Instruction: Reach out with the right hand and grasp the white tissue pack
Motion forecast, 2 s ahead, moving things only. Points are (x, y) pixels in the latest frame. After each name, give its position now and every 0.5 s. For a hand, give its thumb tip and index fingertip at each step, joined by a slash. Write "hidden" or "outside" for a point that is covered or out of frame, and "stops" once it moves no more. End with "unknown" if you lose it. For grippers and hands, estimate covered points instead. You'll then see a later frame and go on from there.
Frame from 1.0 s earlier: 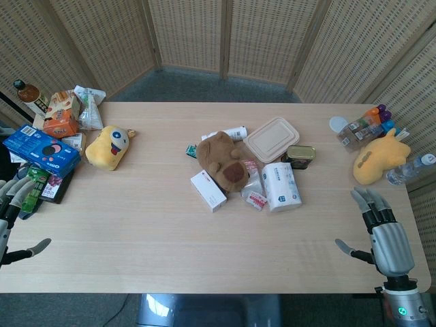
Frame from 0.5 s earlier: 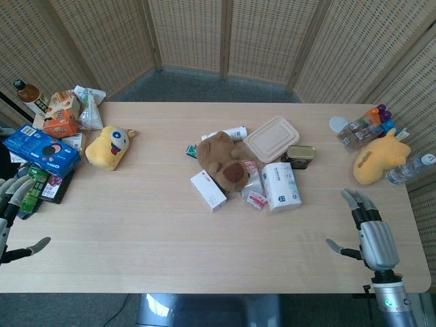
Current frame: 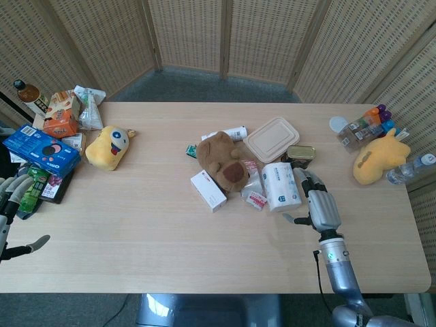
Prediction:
left robot hand: (50, 236)/(33, 178) (48, 233)/(33, 176) (47, 232)/(29, 175) (44, 231)/(26, 174) (44, 231)/(25, 174)
right robot hand: (283, 214)/(294, 170) (267, 200)/(282, 160) (268, 198)/(287, 165) (268, 199)/(284, 166) (272, 192)/(288, 161)

